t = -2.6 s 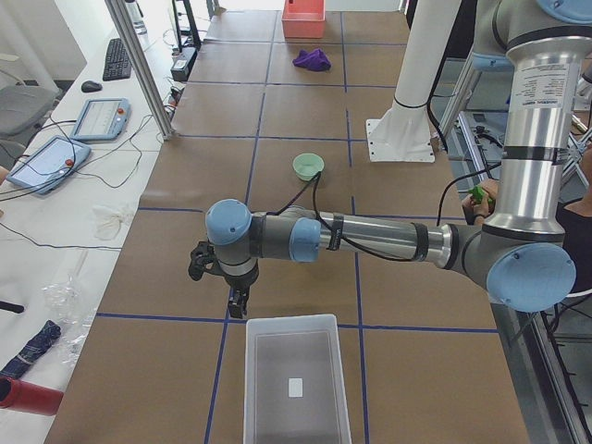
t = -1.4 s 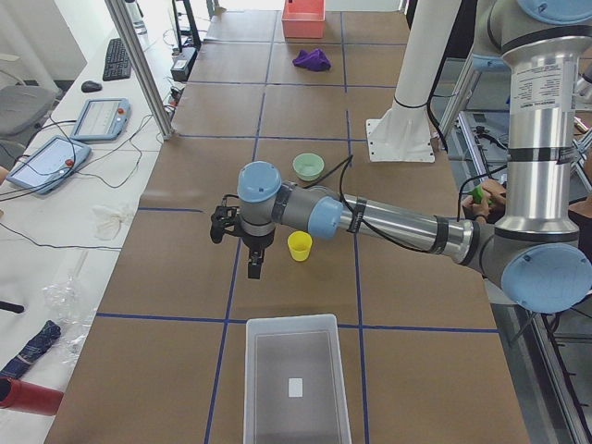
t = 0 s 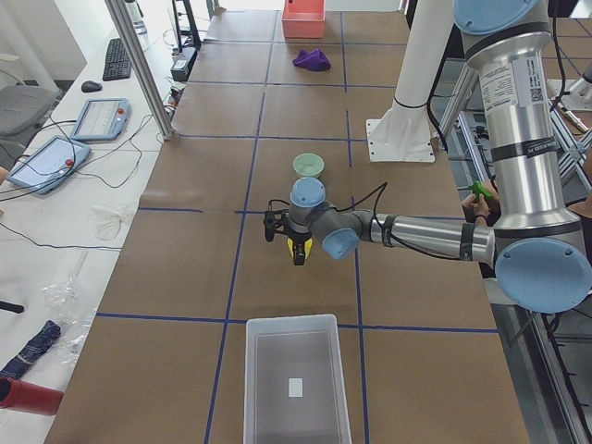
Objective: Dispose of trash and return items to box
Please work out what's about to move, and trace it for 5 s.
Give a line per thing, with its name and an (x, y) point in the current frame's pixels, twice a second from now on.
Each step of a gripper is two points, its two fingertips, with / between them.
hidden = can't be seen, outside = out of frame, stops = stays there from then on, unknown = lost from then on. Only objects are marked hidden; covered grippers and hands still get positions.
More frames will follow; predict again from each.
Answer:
yellow cup: (300, 246) (300, 246) (300, 246) (300, 246) (298, 236) (280, 235) (263, 248) (253, 270) (244, 292) (243, 311) (241, 323)
robot's left gripper: (296, 262)/(295, 237) (299, 265)/(298, 241) (301, 267)/(301, 245) (302, 258)/(302, 254) (299, 245)/(299, 244) (284, 242)/(284, 241) (248, 253)/(249, 252) (240, 277)/(240, 276) (237, 306)/(238, 305) (236, 319)/(237, 317) (234, 328)/(234, 327)
robot's right gripper: (292, 5)/outside (292, 5)/outside (293, 5)/outside (293, 5)/outside (290, 4)/outside (289, 10)/(291, 5) (290, 23)/(289, 18) (297, 37)/(298, 32) (307, 53)/(310, 47) (317, 61)/(319, 54) (319, 63)/(320, 58)

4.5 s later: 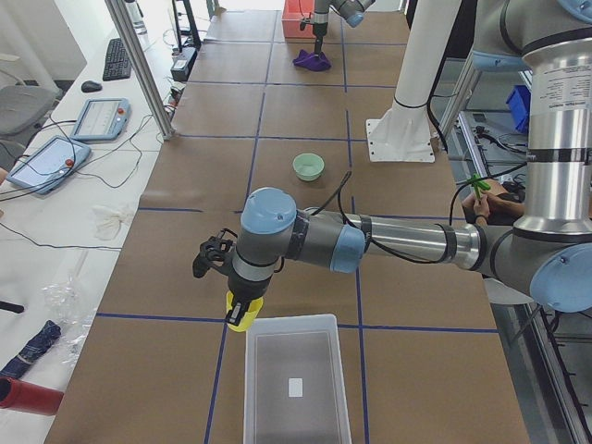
yellow cup: (243, 312) (240, 324) (245, 338) (262, 353) (280, 368) (289, 364) (296, 358) (302, 352) stops
purple cloth: (312, 60) (312, 61) (309, 58) (303, 51) (297, 43) (289, 31) (282, 18) (276, 7) (276, 3) (283, 1) (294, 3)
robot's left gripper: (236, 319)/(237, 318) (233, 329)/(234, 328) (232, 347)/(233, 346) (245, 365)/(246, 363) (278, 378)/(278, 377) (297, 370)/(298, 369) (301, 363)/(301, 362) (293, 365)/(297, 352) (261, 359)/(274, 327) (235, 309)/(243, 276) (232, 258)/(234, 227)
robot's right gripper: (317, 62)/(319, 55) (319, 64)/(320, 58) (317, 63)/(317, 62) (310, 51)/(310, 50) (300, 33)/(300, 33) (291, 17)/(291, 16) (285, 1)/(285, 0) outside outside outside outside

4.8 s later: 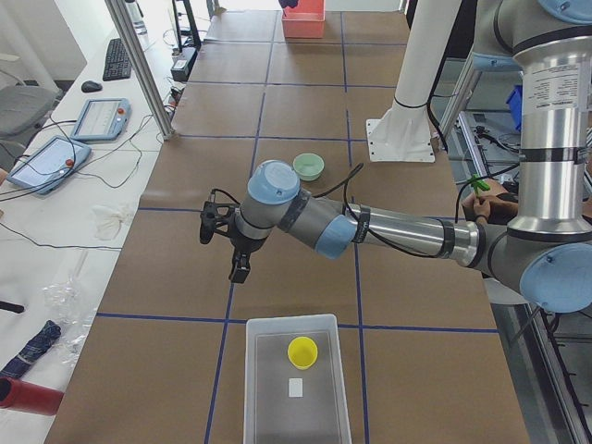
purple cloth: (289, 1) (303, 6) (305, 10) (306, 14) stops
robot's left gripper: (232, 276)/(236, 244) (236, 237)/(237, 208) (252, 202)/(251, 175) (272, 180)/(269, 157) (287, 180)/(284, 158) (294, 182)/(291, 161) (297, 185)/(295, 165) (301, 184)/(299, 165) (305, 185)/(304, 167) (310, 187)/(308, 170) (311, 181)/(310, 176)
robot's right gripper: outside outside outside outside (300, 3)/outside (286, 2)/outside (282, 6)/outside (288, 11)/(289, 4) (294, 12)/(295, 6) stops

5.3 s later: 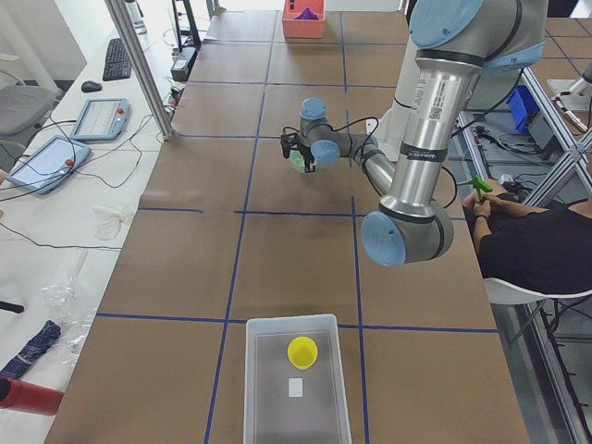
light green bowl: (305, 159) (280, 149) (259, 182) (238, 220) (224, 264) (243, 341) (256, 386) (265, 402) (275, 418) stops
robot's left gripper: (309, 174)/(309, 173) (283, 162)/(283, 161) (256, 175)/(256, 175) (235, 215)/(235, 215) (212, 275)/(212, 275) (220, 366)/(221, 365) (266, 417)/(266, 416) (274, 429)/(278, 414) (260, 425)/(272, 386) (252, 369)/(260, 332) (253, 332)/(259, 298)

